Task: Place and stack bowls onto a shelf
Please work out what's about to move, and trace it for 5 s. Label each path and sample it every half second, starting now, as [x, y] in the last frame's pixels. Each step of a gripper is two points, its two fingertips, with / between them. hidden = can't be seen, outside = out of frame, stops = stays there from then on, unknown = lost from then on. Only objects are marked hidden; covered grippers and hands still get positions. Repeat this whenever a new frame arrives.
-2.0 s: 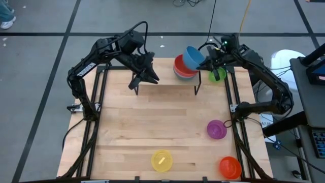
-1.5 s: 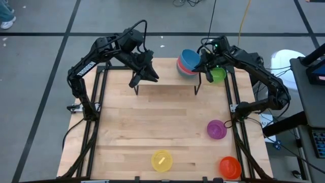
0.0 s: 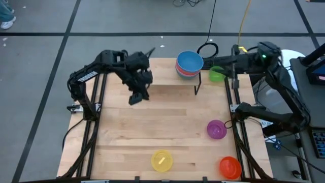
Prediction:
yellow bowl: [162, 161] [162, 161] [162, 161] [162, 161] [162, 161] [162, 161] [162, 161] [162, 161] [162, 161] [165, 158] [166, 144]
robot's left gripper: [148, 98]/[148, 100] [141, 125]/[141, 128] [154, 138]/[154, 141] [156, 147]/[157, 149] [155, 148]/[157, 151] [159, 151]/[160, 153] [155, 149]/[156, 152] [156, 151]/[157, 153] [156, 153]/[157, 156] [158, 152]/[159, 152] [168, 146]/[168, 146]
robot's right gripper: [214, 69]/[214, 64] [229, 69]/[229, 64] [232, 69]/[232, 64] [232, 69]/[232, 64] [233, 75]/[232, 70] stops

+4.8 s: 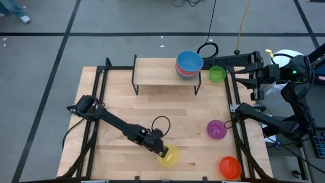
yellow bowl: [168, 156] [163, 127] [159, 99] [153, 73] stops
robot's left gripper: [162, 150]/[162, 150] [170, 130]/[170, 130] [153, 92]/[153, 92] [146, 66]/[146, 67] [145, 66]/[145, 66] [145, 64]/[147, 65] [148, 69]/[150, 70] [177, 94]/[178, 97] [195, 115]/[195, 118] [197, 118]/[196, 121] [195, 114]/[195, 117]
robot's right gripper: [233, 75]/[232, 70] [233, 75]/[232, 70] [233, 75]/[232, 70] [233, 75]/[232, 70] [233, 75]/[232, 70] [233, 75]/[232, 70] [233, 75]/[232, 70] [233, 75]/[232, 70] [233, 75]/[232, 70] [231, 78]/[230, 73] [225, 88]/[225, 84]

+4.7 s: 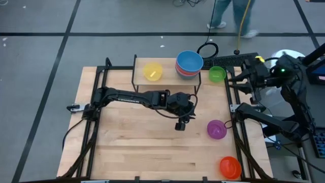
robot's left gripper: [195, 116]/[195, 119] [195, 114]/[195, 117] [195, 114]/[195, 117] [192, 115]/[192, 118] [192, 114]/[192, 117] [189, 114]/[190, 117] stops
robot's right gripper: [228, 82]/[226, 78] [227, 94]/[226, 91] [225, 107]/[225, 106] [221, 113]/[221, 111] [218, 113]/[219, 111] [214, 121]/[213, 118] [211, 124]/[211, 121] [212, 125]/[211, 122] [212, 126]/[212, 123] [210, 126]/[209, 123] [211, 127]/[209, 124]

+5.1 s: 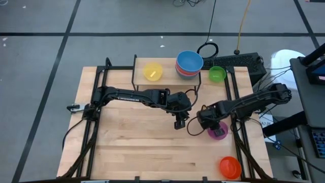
purple bowl: [217, 130] [217, 130] [216, 130] [214, 133] [203, 123] [188, 105] [171, 93] [167, 90] [166, 89] [166, 88] [165, 92]
robot's left gripper: [189, 115]/[189, 117] [189, 115]/[189, 117] [189, 115]/[189, 117] [187, 115]/[188, 117] [178, 105]/[180, 107] [157, 85]/[159, 87] [154, 90]/[155, 92] [157, 92]/[159, 94] [158, 91]/[161, 93] [158, 86]/[160, 88] [156, 84]/[159, 86]
robot's right gripper: [210, 128]/[208, 125] [209, 130]/[207, 128] [208, 130]/[205, 128] [205, 129]/[205, 129] [201, 120]/[201, 120] [186, 95]/[186, 95] [171, 82]/[171, 82] [168, 79]/[168, 79] [168, 79]/[168, 79] [168, 79]/[168, 79] [167, 84]/[167, 84]

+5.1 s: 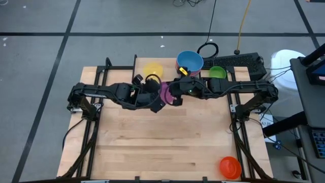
purple bowl: [165, 93] [164, 94] [164, 94] [164, 94] [159, 83] [153, 70] [152, 66] [152, 67] [153, 70] stops
robot's left gripper: [156, 84]/[159, 87] [156, 82]/[158, 85] [157, 82]/[157, 83] [157, 82]/[157, 83] [155, 79]/[156, 79] [147, 64]/[147, 64] [143, 58]/[144, 58] [146, 63]/[146, 63] [148, 65]/[149, 66] [145, 60]/[147, 62] [142, 57]/[144, 59]
robot's right gripper: [167, 84]/[167, 84] [165, 86]/[165, 86] [165, 86]/[165, 86] [164, 87]/[164, 85] [167, 85]/[167, 80] [184, 75]/[186, 70] [189, 75]/[190, 70] [189, 75]/[190, 70] [189, 75]/[190, 70] [191, 71]/[193, 66] [200, 92]/[200, 87]

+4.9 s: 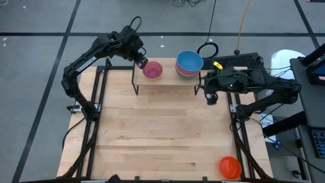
orange bowl: [230, 168] [230, 168] [230, 168] [230, 168] [230, 168] [230, 167] [228, 164] [221, 158] [204, 143] [188, 124] [184, 116]
robot's left gripper: [142, 57]/[144, 59] [141, 62]/[142, 64] [140, 67]/[141, 70] [140, 69]/[142, 71] [140, 69]/[142, 71] [140, 69]/[142, 71] [140, 69]/[142, 71] [140, 69]/[142, 71] [144, 75]/[145, 77] [158, 90]/[159, 94] [166, 115]/[165, 119]
robot's right gripper: [197, 84]/[197, 79] [211, 117]/[210, 112] [223, 143]/[221, 139] [225, 155]/[223, 151] [227, 159]/[225, 155] [225, 159]/[223, 156] [225, 157]/[223, 153] [220, 156]/[220, 156] [203, 134]/[203, 134] [188, 114]/[188, 114] [187, 106]/[187, 106]

